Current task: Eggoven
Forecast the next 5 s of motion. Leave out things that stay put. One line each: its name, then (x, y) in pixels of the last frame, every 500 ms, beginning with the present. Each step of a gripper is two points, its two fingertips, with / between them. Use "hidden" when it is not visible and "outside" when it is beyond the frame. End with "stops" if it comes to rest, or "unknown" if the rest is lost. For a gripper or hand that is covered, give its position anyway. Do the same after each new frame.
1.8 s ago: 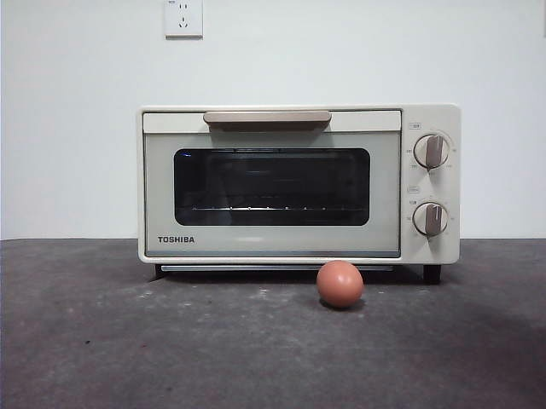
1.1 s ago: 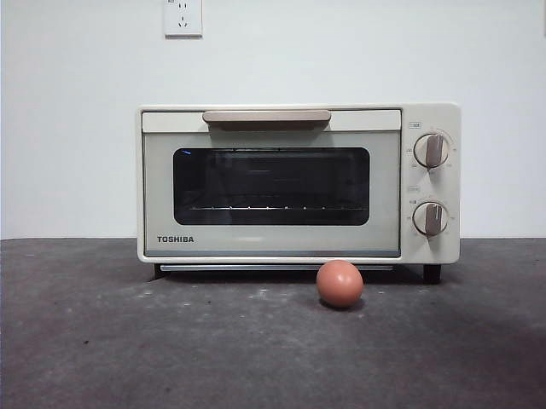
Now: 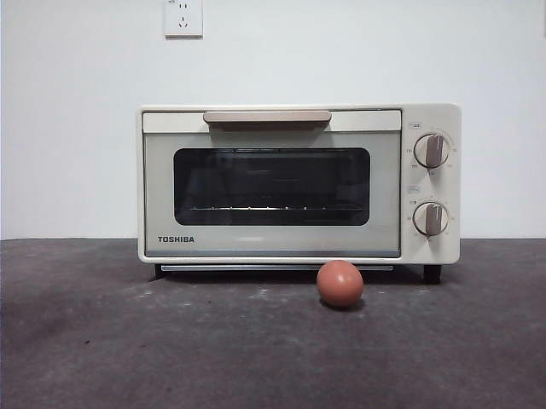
brown egg: (340, 284) (340, 284) (340, 284) (340, 284) (340, 284) (340, 284) (342, 284) (343, 216) (403, 98) (456, 0) (463, 0)
left gripper: outside outside outside outside outside outside outside (34, 36)/(39, 29) (138, 65)/(143, 59) (229, 94)/(233, 88) (250, 115)/(256, 110)
right gripper: outside outside (474, 52)/(526, 101) (365, 160)/(418, 187) (306, 239)/(362, 251) (305, 281)/(360, 290) (314, 298)/(359, 301) (311, 231)/(359, 237) (371, 105)/(417, 118) (424, 0)/(467, 20) (432, 0)/(475, 12)

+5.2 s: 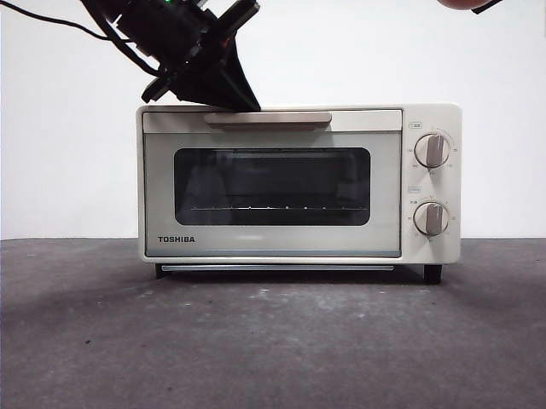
brown egg: (463, 0) (463, 0) (457, 11) (375, 93) (345, 179) (341, 199) (341, 200) (341, 200) (341, 200) (346, 192) (338, 191)
cream oven door with window: (272, 183) (270, 198) (266, 273) (265, 278) (265, 279) (265, 279) (265, 279) (265, 279) (265, 279) (272, 250) (274, 202)
left gripper: (255, 115)/(260, 111) (308, 158)/(315, 153) (254, 44)/(260, 37) (144, 85)/(150, 78) (80, 144)/(86, 135) (71, 154)/(78, 144) (72, 152)/(80, 142) (79, 228)/(84, 220) (106, 298)/(112, 291) (129, 277)/(134, 269) (152, 202)/(155, 195)
right gripper: (432, 0)/(474, 12) (431, 0)/(473, 12) (418, 22)/(466, 41) (342, 103)/(390, 115) (318, 189)/(361, 194) (316, 210)/(358, 214) (310, 195)/(360, 204) (314, 73)/(371, 96) outside outside outside

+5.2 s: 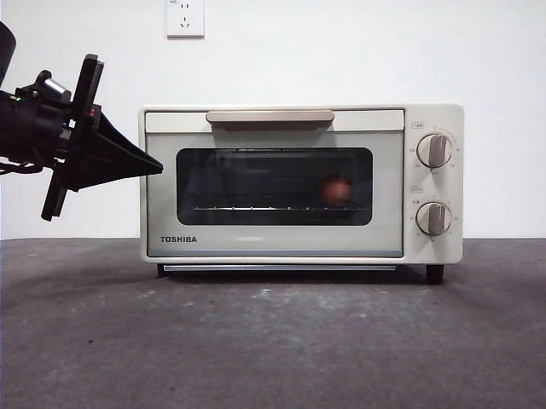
left gripper: (160, 172)/(163, 166) (155, 136)/(159, 131) (111, 76)/(116, 69) (77, 66)/(83, 57) (75, 67)/(81, 58) (55, 46)/(60, 38) (17, 6)/(22, 1) outside outside outside outside
right gripper: outside outside (420, 26)/(460, 47) (391, 51)/(397, 61) (390, 53)/(396, 62) (390, 53)/(396, 62) (390, 53)/(396, 62) (390, 53)/(396, 62) (390, 52)/(396, 62) (390, 53)/(396, 62) (432, 39)/(438, 48)

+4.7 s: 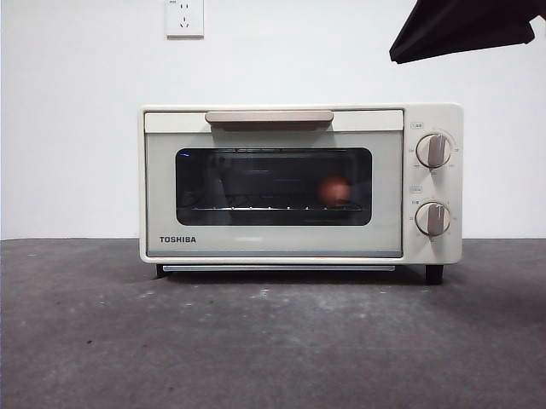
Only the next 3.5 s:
right gripper: (390, 53)/(396, 62) (458, 30)/(464, 39) (502, 15)/(508, 24) outside outside outside outside outside

